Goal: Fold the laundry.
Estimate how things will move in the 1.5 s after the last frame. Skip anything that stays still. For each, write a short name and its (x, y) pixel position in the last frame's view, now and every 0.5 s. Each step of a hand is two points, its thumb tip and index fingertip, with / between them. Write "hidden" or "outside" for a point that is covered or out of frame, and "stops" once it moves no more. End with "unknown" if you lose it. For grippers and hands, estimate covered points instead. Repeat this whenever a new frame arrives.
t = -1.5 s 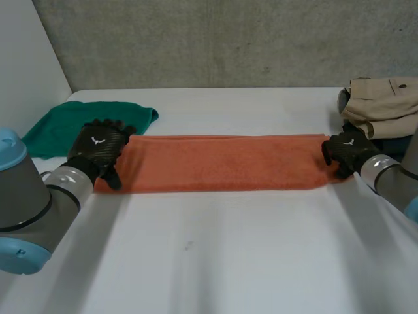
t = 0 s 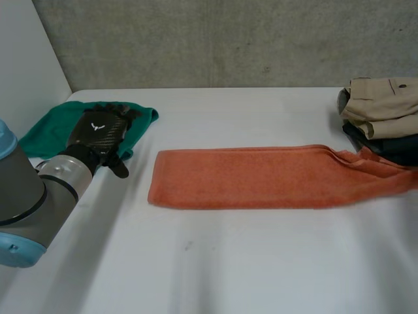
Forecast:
orange towel: (280, 178) (216, 173) stops
left robot hand: (124, 175)/(140, 114) (100, 155)/(107, 92) (139, 132)/(151, 67) (162, 182)/(168, 140)
right robot hand: outside (161, 178)/(149, 165) (242, 181)/(222, 126) (274, 198)/(269, 173)

